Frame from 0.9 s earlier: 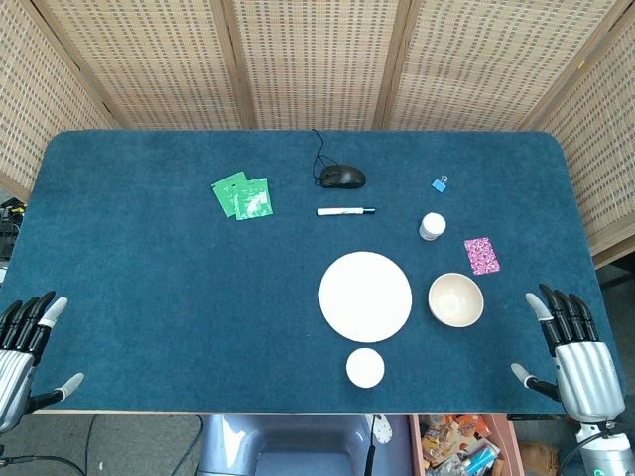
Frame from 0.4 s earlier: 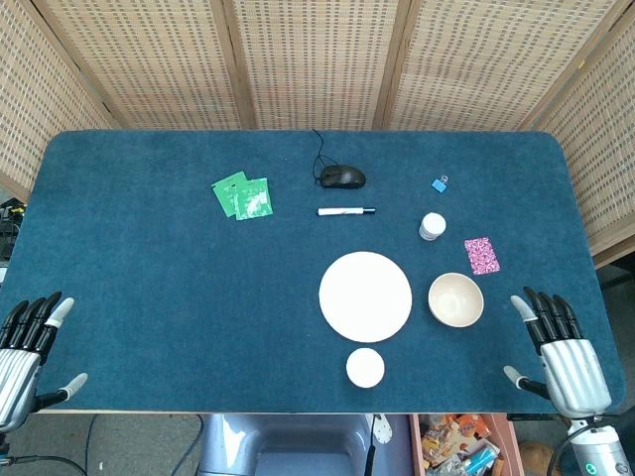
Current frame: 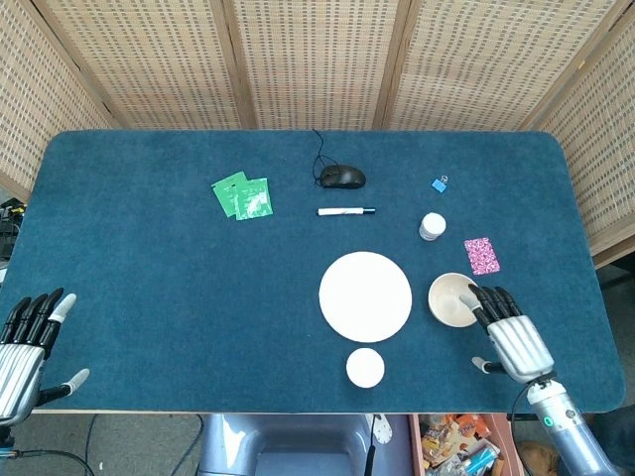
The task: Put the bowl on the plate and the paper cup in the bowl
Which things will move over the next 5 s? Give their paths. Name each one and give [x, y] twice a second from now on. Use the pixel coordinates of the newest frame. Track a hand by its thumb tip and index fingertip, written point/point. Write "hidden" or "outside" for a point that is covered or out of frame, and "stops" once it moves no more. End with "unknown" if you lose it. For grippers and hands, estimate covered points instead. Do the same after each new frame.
cream bowl: [455, 299] [455, 299] [451, 295] [433, 288] [376, 272] [352, 269] [357, 279] [372, 285] stops
left robot hand: [87, 371]/[74, 296] [85, 367]/[69, 291] [86, 366]/[71, 290] [87, 365]/[73, 289] [86, 360]/[71, 283] [85, 359]/[69, 282] [85, 359]/[69, 282] [86, 360]/[71, 282] stops
right robot hand: [473, 360]/[461, 297] [463, 353]/[456, 302] [461, 328]/[457, 300] [449, 311]/[447, 292] [398, 294]/[393, 274] [374, 286]/[364, 268] [381, 300]/[367, 278] [393, 317]/[363, 281] [403, 351]/[363, 317] [395, 384]/[364, 363] [389, 386]/[366, 369]

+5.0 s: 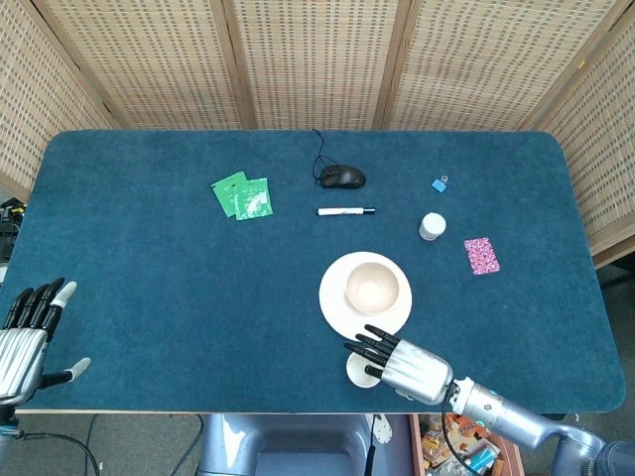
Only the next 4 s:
white paper cup: [365, 368] [366, 371] [358, 369] [358, 315] [365, 279] [374, 272] [373, 281] stops
right robot hand: [389, 386]/[366, 369] [383, 383]/[365, 371] [376, 381]/[360, 365] [374, 324]/[363, 307] [379, 284]/[370, 266] [388, 281]/[379, 264] [390, 298]/[378, 280] [396, 311]/[379, 291] [402, 314]/[381, 293]

